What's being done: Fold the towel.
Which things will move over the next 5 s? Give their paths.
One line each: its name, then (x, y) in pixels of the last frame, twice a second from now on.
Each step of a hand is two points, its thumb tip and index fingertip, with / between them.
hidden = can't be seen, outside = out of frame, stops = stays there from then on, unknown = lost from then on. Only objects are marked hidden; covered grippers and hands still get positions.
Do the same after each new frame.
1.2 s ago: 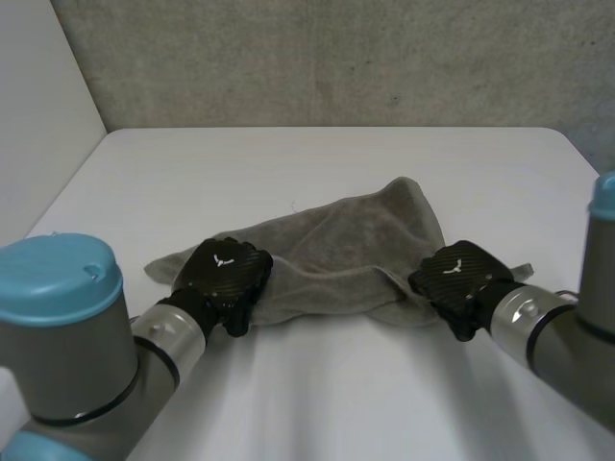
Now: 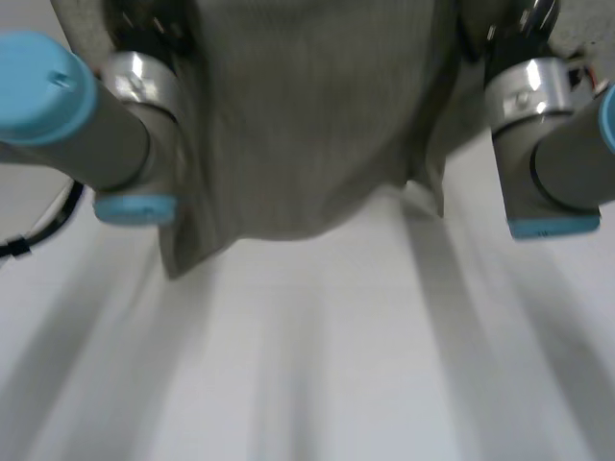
gray towel: (309, 108) (312, 202) (311, 236) (311, 233) (312, 234) (313, 234) (324, 247) (336, 263) (329, 257) (323, 250) (328, 249)
left hand: (186, 44)/(190, 17) (209, 224)/(224, 184) (192, 283)/(211, 249) (176, 282)/(196, 241) (176, 287)/(196, 249) (177, 292)/(195, 257) (153, 291)/(173, 260) (123, 289)/(145, 262) (182, 219)/(193, 205) (198, 206)/(211, 181) (187, 228)/(207, 184)
right hand: (467, 52)/(461, 14) (418, 238)/(390, 206) (441, 310)/(416, 263) (459, 304)/(448, 251) (472, 292)/(460, 250) (484, 280)/(472, 250) (510, 283)/(492, 258) (539, 290)/(514, 268) (462, 224)/(450, 206) (437, 209)/(424, 185) (470, 231)/(455, 204)

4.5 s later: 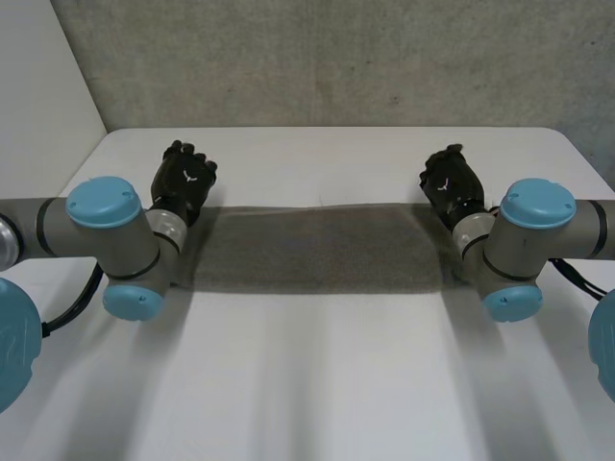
gray towel: (323, 250) (328, 249) (334, 248) (340, 249) (346, 254) (352, 259) (358, 263) (360, 265) (362, 266) (339, 269) (324, 269)
left hand: (198, 206)/(211, 181) (187, 228)/(207, 184) (176, 250)/(202, 186) (169, 266)/(201, 184) (176, 258)/(210, 170) (184, 249)/(219, 156) (198, 247)/(233, 154) (237, 274)/(267, 206) (276, 301)/(301, 258) (264, 301)/(291, 241) (267, 291)/(290, 217)
right hand: (437, 209)/(424, 185) (470, 231)/(455, 204) (502, 252)/(487, 222) (513, 271)/(495, 238) (432, 284)/(411, 249) (352, 296)/(326, 260) (303, 306)/(274, 268) (376, 307)/(350, 265) (449, 309)/(427, 262) (427, 277)/(404, 233) (403, 267)/(380, 215)

